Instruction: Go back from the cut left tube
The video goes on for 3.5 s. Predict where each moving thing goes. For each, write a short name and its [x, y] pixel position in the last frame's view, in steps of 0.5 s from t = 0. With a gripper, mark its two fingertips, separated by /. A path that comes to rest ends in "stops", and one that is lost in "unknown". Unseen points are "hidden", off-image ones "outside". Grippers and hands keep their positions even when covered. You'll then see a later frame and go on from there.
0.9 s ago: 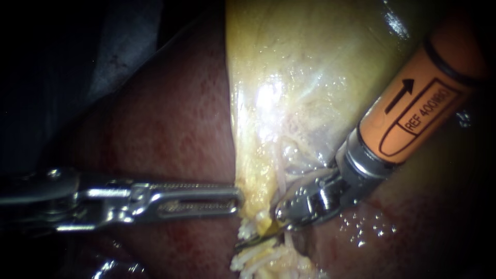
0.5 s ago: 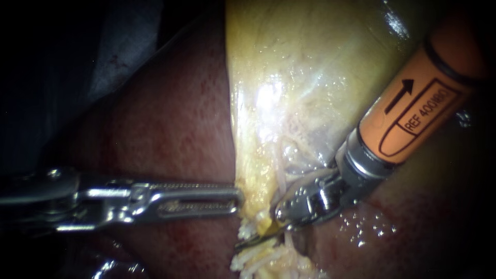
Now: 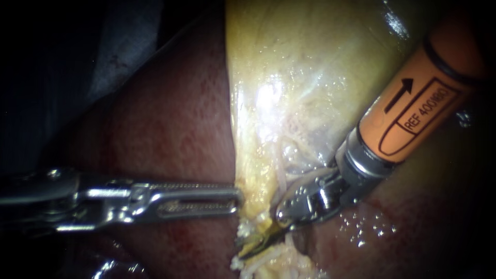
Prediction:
yellow clipped tube: [256, 210] [255, 209] [253, 206] [253, 205] [253, 205] [253, 201] [259, 192] [261, 180]
left gripper: [241, 193]/[239, 208] [241, 193]/[239, 208] [238, 191]/[236, 207] [236, 191]/[235, 207] [236, 191]/[235, 207] [236, 183]/[236, 199] [246, 167]/[245, 185] [252, 151]/[250, 169]
right gripper: [237, 253]/[239, 258] [241, 253]/[244, 261] [272, 221]/[284, 241] [312, 189]/[326, 214] [343, 133]/[360, 181] [354, 126]/[373, 174] [357, 127]/[377, 175] [359, 128]/[378, 176]

